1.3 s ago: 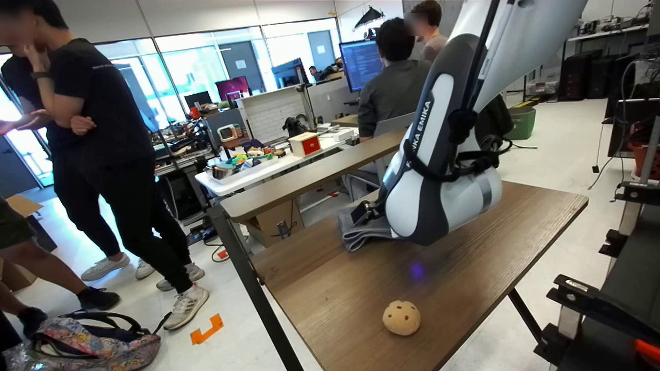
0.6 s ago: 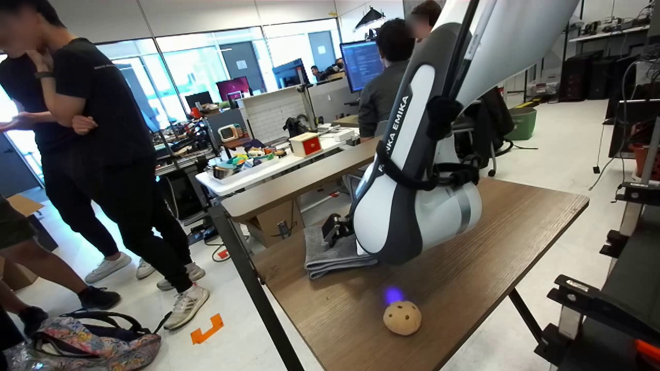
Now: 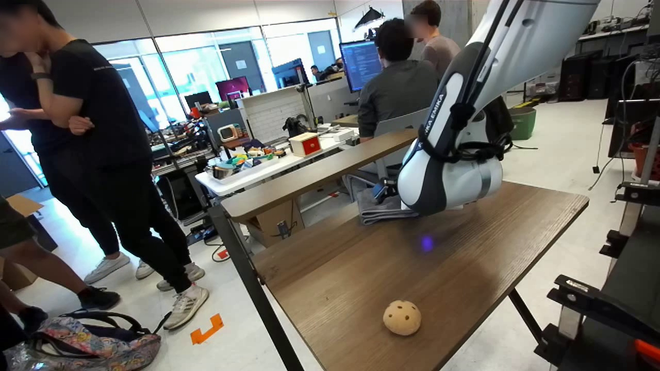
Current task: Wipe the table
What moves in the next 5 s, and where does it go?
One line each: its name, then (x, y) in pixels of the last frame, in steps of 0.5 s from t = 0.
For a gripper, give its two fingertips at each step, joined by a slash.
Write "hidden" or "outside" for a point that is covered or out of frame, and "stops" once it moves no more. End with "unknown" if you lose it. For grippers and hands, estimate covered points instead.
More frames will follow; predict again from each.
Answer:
gray folded towel: (390, 204) (384, 217) (393, 252) (439, 218) (465, 224) (490, 230) (485, 223) (478, 214) (465, 210) (439, 219) (431, 214)
gripper: (409, 201)/(380, 201) (404, 212)/(375, 215) (408, 246)/(379, 254) (456, 210)/(430, 221) (494, 193)/(472, 210) (498, 223)/(480, 242) (501, 209)/(481, 227) (499, 191)/(478, 209) (473, 208)/(451, 224) (452, 213)/(426, 225) (439, 177)/(411, 178)

